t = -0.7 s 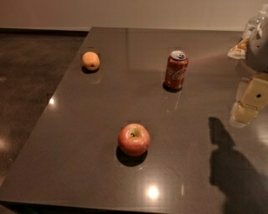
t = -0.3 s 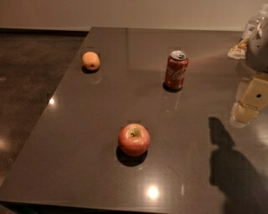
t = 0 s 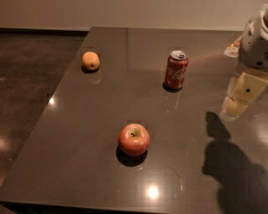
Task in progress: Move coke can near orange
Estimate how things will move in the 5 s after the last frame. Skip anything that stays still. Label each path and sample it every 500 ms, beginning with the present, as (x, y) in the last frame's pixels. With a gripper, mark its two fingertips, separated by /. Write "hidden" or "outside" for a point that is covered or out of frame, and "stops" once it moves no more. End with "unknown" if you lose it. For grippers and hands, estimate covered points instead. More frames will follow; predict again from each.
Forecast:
red Coca-Cola can: (176, 70) (176, 70) (176, 70) (176, 70) (176, 70) (176, 70) (172, 69) (162, 67) (143, 65) (127, 62) (116, 61)
robot gripper: (226, 119)/(229, 93) (203, 108)/(207, 84) (188, 97)/(194, 75) (177, 88)/(186, 68) (168, 83)/(178, 63) (163, 79)/(171, 63) (161, 73)/(165, 64) (153, 67)/(156, 62) (134, 64)/(137, 59) (117, 62)/(122, 57) (106, 61)/(111, 56)

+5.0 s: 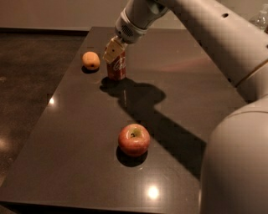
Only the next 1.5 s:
red Coca-Cola can: (116, 61) (113, 62) (111, 62) (110, 62)
robot gripper: (106, 61)/(111, 56) (103, 61)/(108, 56) (101, 63)/(107, 55) (99, 66)/(108, 53)

